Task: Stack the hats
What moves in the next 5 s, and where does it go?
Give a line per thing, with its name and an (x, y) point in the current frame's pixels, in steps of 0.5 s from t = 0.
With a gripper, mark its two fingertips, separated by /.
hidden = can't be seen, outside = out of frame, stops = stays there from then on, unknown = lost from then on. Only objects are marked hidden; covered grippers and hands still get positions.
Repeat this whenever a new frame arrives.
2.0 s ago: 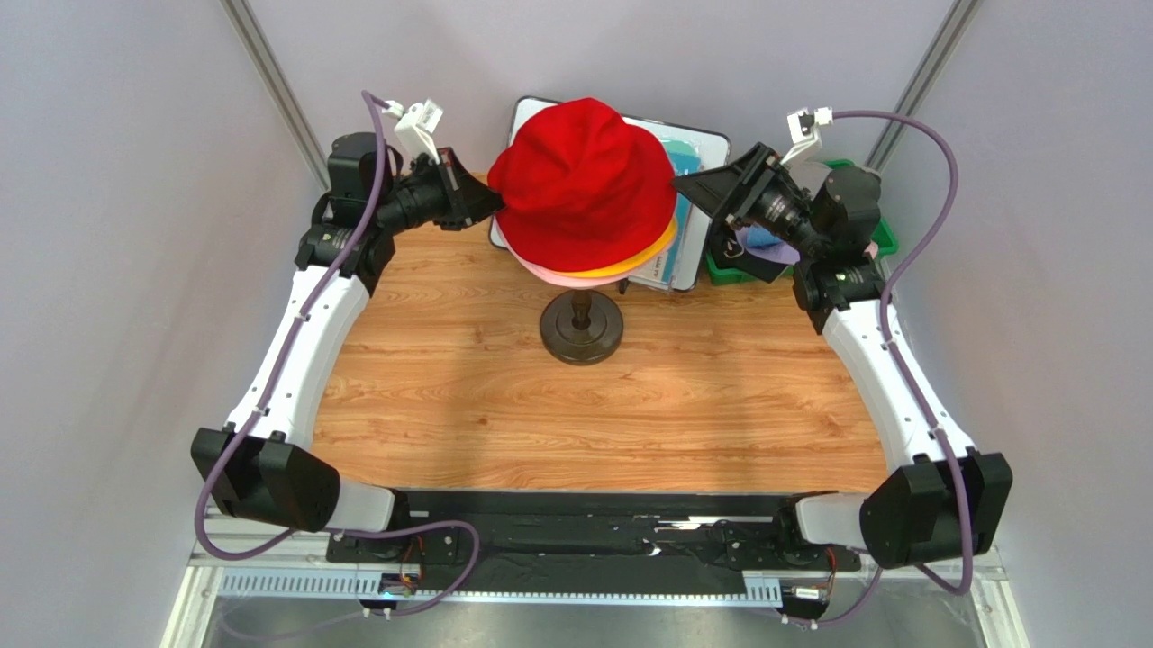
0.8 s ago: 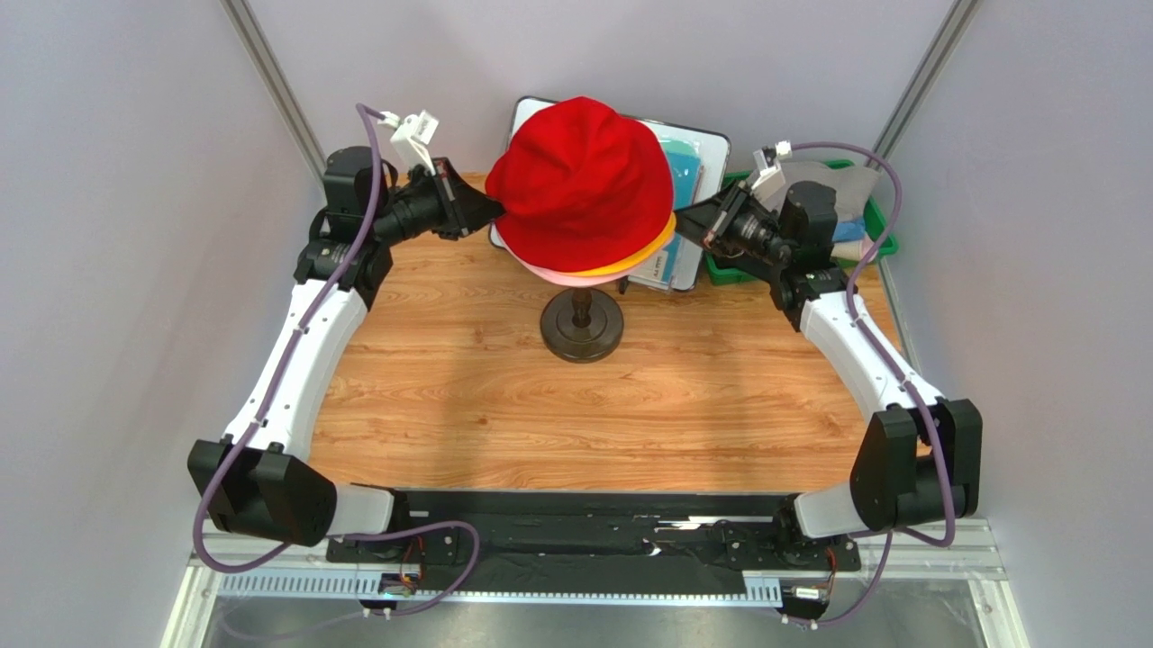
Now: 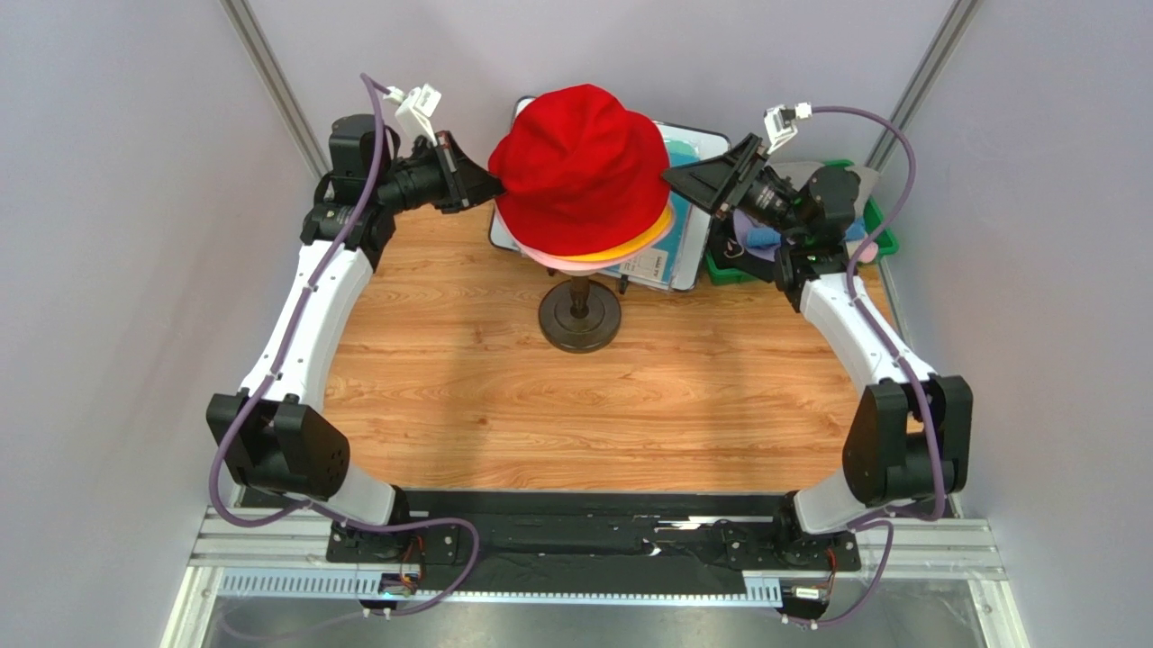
red bucket hat: (578, 171) (578, 173) (571, 171) (571, 173) (576, 174) (577, 175) (575, 175) (573, 175) (573, 175) (559, 177) (546, 180)
yellow bucket hat: (584, 189) (584, 189) (578, 187) (578, 189) (580, 189) (580, 189) (580, 189) (580, 189) (578, 189) (564, 191) (552, 196)
pink bucket hat: (580, 198) (580, 198) (577, 196) (576, 198) (576, 198) (576, 198) (576, 198) (576, 198) (575, 198) (562, 202) (550, 208)
dark hat stand with round base: (578, 297) (578, 297) (578, 297) (578, 297) (577, 296) (576, 295) (576, 295) (576, 295) (575, 296) (566, 299) (552, 300)
robot's left gripper: (509, 187)/(509, 187) (507, 188)/(507, 188) (503, 189)/(503, 189) (501, 193)/(501, 193) (504, 193)/(504, 193) (504, 194)/(504, 194) (504, 197)/(504, 197) (445, 199)/(480, 194) (463, 141)/(511, 146) (484, 138)/(530, 139) (450, 128)/(503, 131)
robot's right gripper: (663, 171)/(665, 178) (666, 163)/(658, 168) (650, 163)/(642, 167) (638, 161)/(638, 161) (656, 173)/(656, 173) (657, 174)/(657, 174) (657, 203)/(657, 203) (677, 231)/(681, 233) (654, 181)/(684, 187) (605, 231)/(637, 229) (645, 217)/(679, 217)

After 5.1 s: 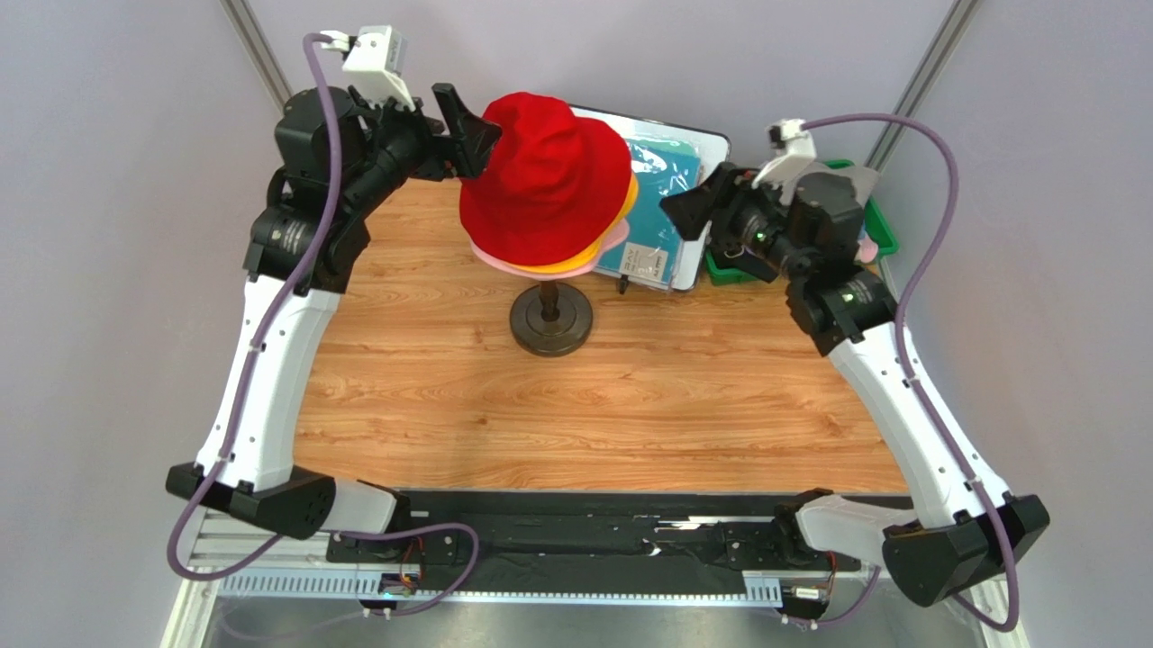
robot's left gripper: (447, 124)/(501, 128) (489, 134)/(538, 143) (491, 136)/(540, 146) (492, 136)/(541, 146) (493, 137)/(541, 147) (494, 137)/(542, 147) (492, 139)/(541, 150) (486, 137)/(536, 147) (459, 144)/(513, 154) (456, 169)/(508, 180) (407, 210)/(465, 218)
robot's right gripper: (658, 204)/(690, 204) (625, 170)/(638, 170) (617, 163)/(624, 163) (613, 164)/(619, 165) (614, 167)/(615, 168) (599, 184)/(594, 184) (590, 199)/(590, 199) (599, 209)/(599, 209) (605, 209)/(605, 209) (611, 218)/(619, 221) (661, 246)/(695, 249)

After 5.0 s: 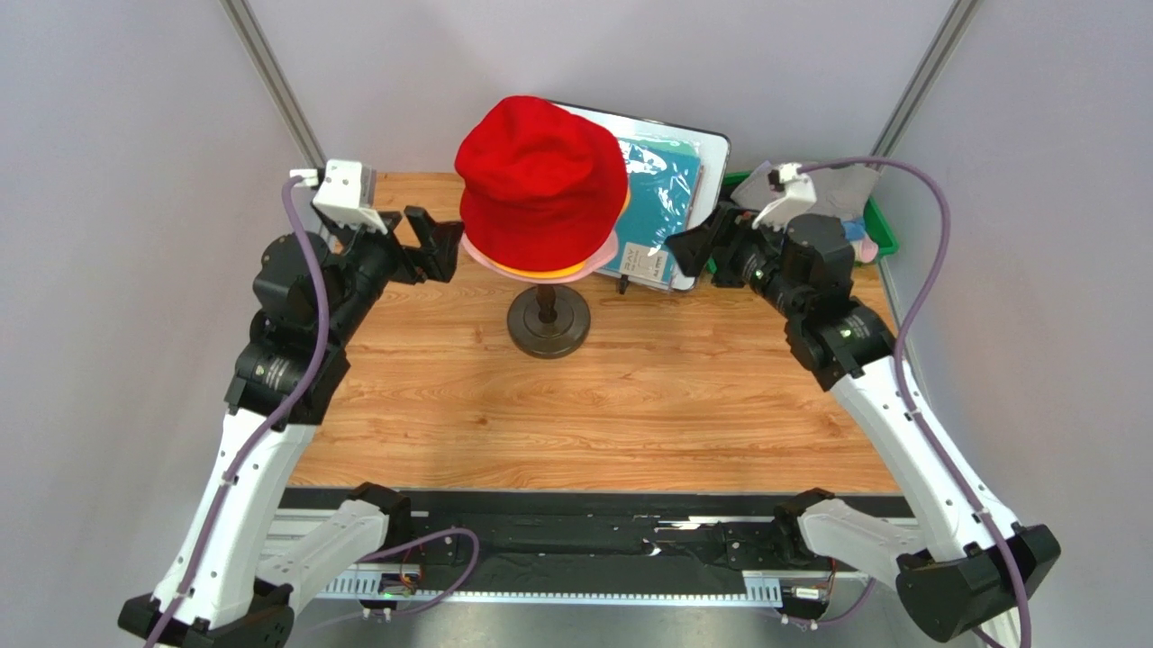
blue bucket hat: (805, 234) (805, 234) (805, 234) (803, 233) (802, 231) (803, 223) (812, 178) (819, 169) (746, 211) (716, 300) (707, 311)
grey hat: (805, 193) (801, 193) (798, 193) (794, 193) (793, 193) (789, 191) (774, 187) (795, 209) stops
lavender hat: hidden (782, 241) (782, 241) (784, 241) (786, 241) (785, 238) (784, 222) stops
robot's left gripper: (402, 214)/(460, 222) (382, 237)/(443, 242) (385, 239)/(445, 244) (388, 239)/(448, 246) (387, 239)/(448, 246) (387, 239)/(448, 246) (387, 239)/(447, 246) (387, 243)/(447, 251) (469, 256)/(512, 292) (583, 273)/(611, 341) (641, 263)/(669, 332)
robot's right gripper: (670, 240)/(705, 244) (769, 233)/(808, 252) (790, 219)/(815, 242) (803, 215)/(823, 238) (812, 217)/(821, 227) (815, 215)/(815, 215) (861, 135)/(861, 135) (879, 113)/(879, 113) (786, 154)/(786, 154) (749, 237)/(749, 237) (742, 243)/(742, 243)

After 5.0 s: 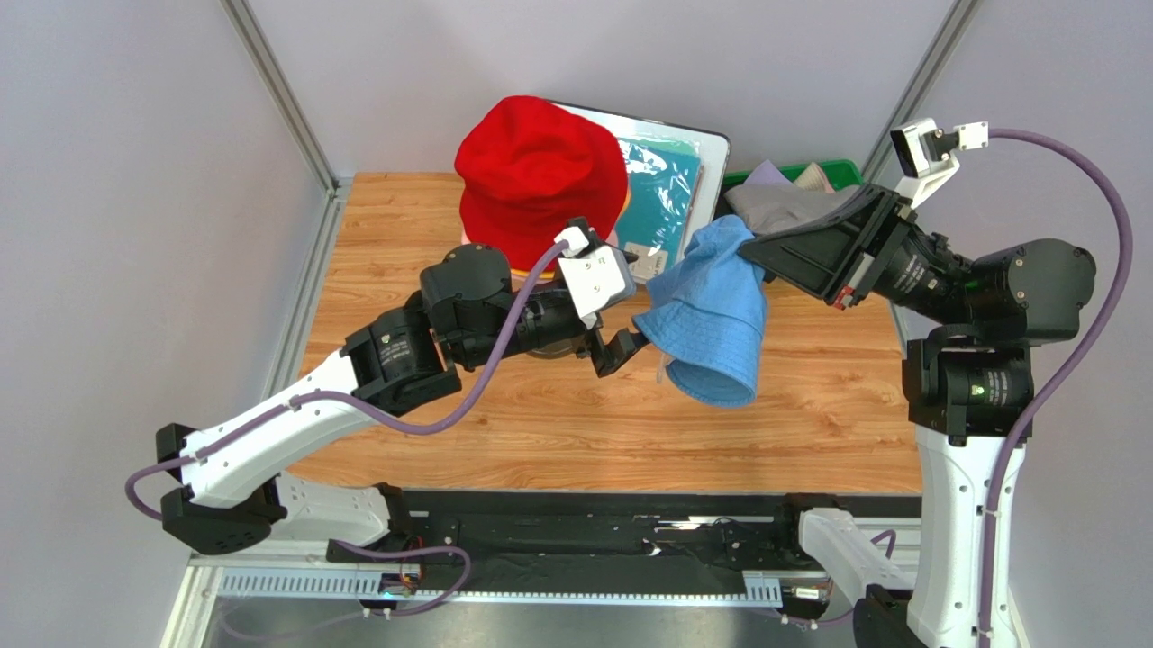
blue bucket hat: (706, 311) (681, 279) (699, 275) (699, 286) (704, 297) (697, 283) (706, 238) (710, 153) (661, 53) (570, 54) (536, 79)
robot's left gripper: (641, 261)/(669, 330) (664, 246)/(664, 246) (693, 209)/(693, 209) (709, 227)/(709, 227) (712, 230)/(712, 230) (702, 225)/(702, 225) (690, 214)/(690, 214) (666, 147)/(666, 147) (610, 20)/(610, 20) (511, 18)/(511, 18) (459, 83)/(459, 83)
robot's right gripper: (742, 244)/(742, 244) (733, 242)/(735, 240) (772, 317)/(805, 299) (765, 292)/(797, 285) (734, 281)/(766, 278) (700, 283)/(739, 280) (757, 283)/(757, 283) (779, 188)/(779, 188) (735, 84)/(735, 84) (633, 88)/(633, 88) (596, 138)/(596, 138)

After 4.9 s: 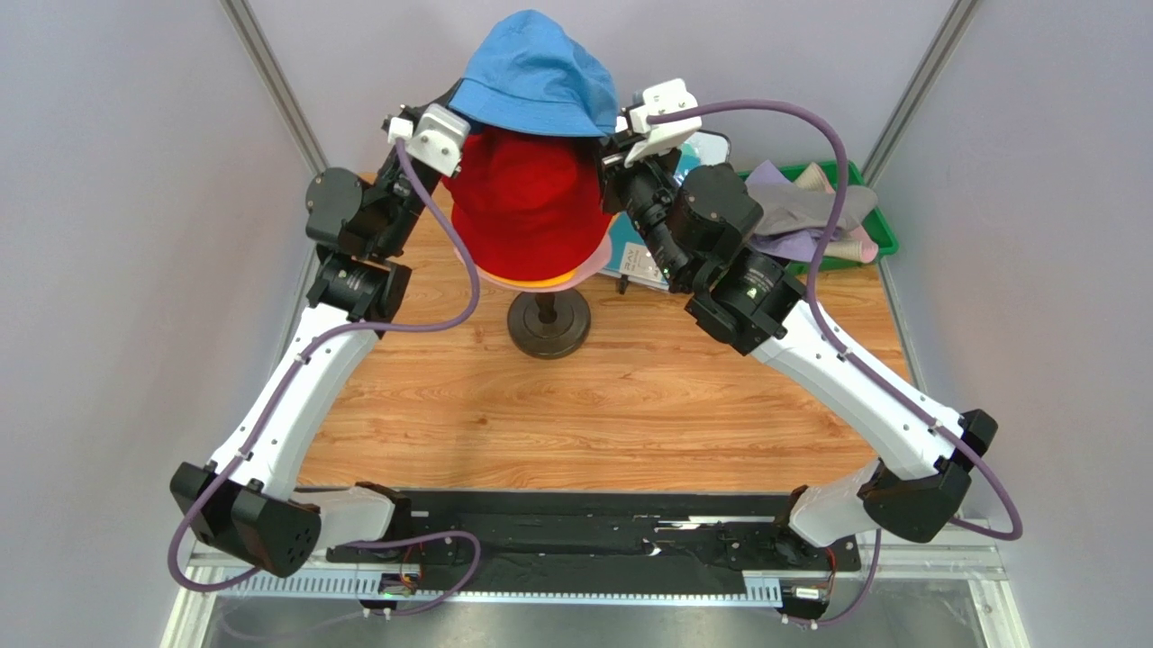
blue bucket hat: (535, 79) (542, 77) (549, 38) (540, 75) (534, 94) (530, 55) (535, 49) (528, 59) (526, 102) (539, 133) (534, 149)
robot's left gripper: (460, 80)/(460, 80) (472, 80)/(472, 80) (481, 23)/(481, 23) (467, 84)/(467, 84) (458, 105)/(458, 105) (457, 55)/(457, 55) (460, 61)/(460, 61) (454, 59)/(454, 59) (438, 129)/(438, 129) (386, 196)/(432, 206) (453, 218)/(481, 228)
robot's right gripper: (597, 135)/(597, 135) (609, 125)/(609, 125) (630, 66)/(630, 66) (609, 116)/(609, 116) (599, 145)/(599, 145) (607, 75)/(607, 75) (612, 74)/(612, 74) (613, 75)/(613, 75) (595, 156)/(595, 156) (621, 189)/(621, 189) (591, 217)/(591, 217)

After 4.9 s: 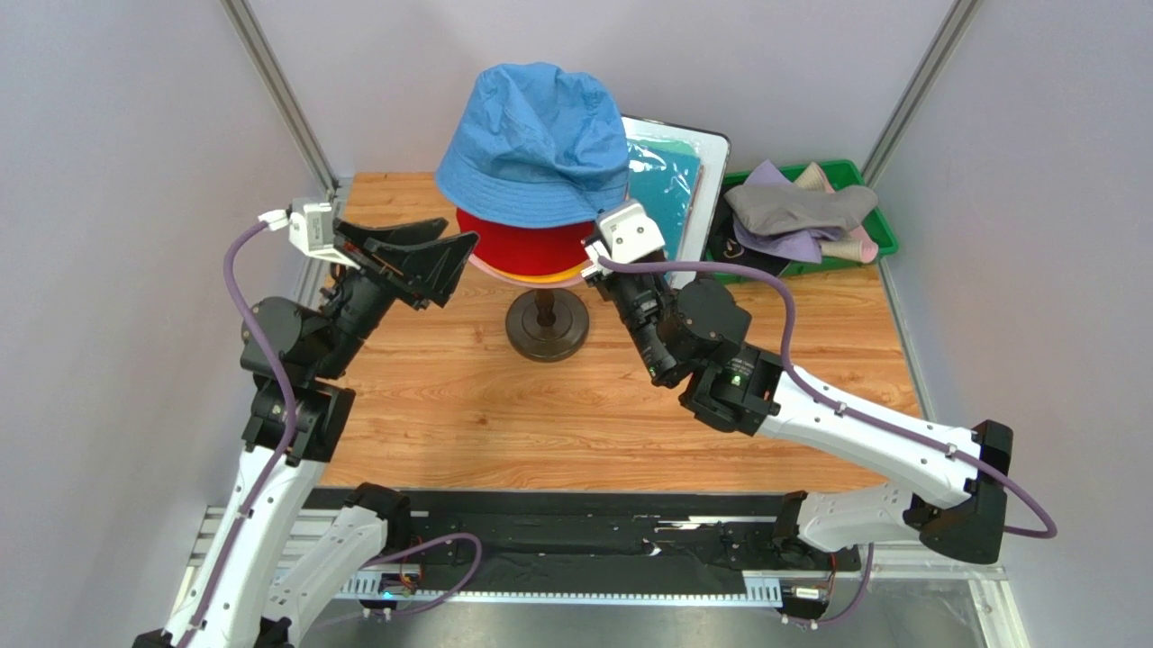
blue bucket hat: (535, 148) (528, 153) (524, 155) (524, 156) (516, 166) (511, 170) (508, 170) (507, 169) stops
robot's left gripper: (446, 218)/(476, 229) (469, 210)/(490, 213) (468, 206)/(475, 204) (460, 193)/(466, 191) (441, 194)/(441, 194) (439, 192)/(439, 192) (444, 181)/(444, 181) stops
robot's right gripper: (594, 216)/(594, 216) (577, 226)/(577, 226) (568, 234)/(568, 234) (559, 244)/(559, 244) (538, 287)/(582, 251) (646, 143)/(694, 121) (584, 155)/(600, 152) (577, 149)/(588, 147) (571, 152)/(579, 154) (573, 144)/(582, 146) (570, 143)/(576, 143)

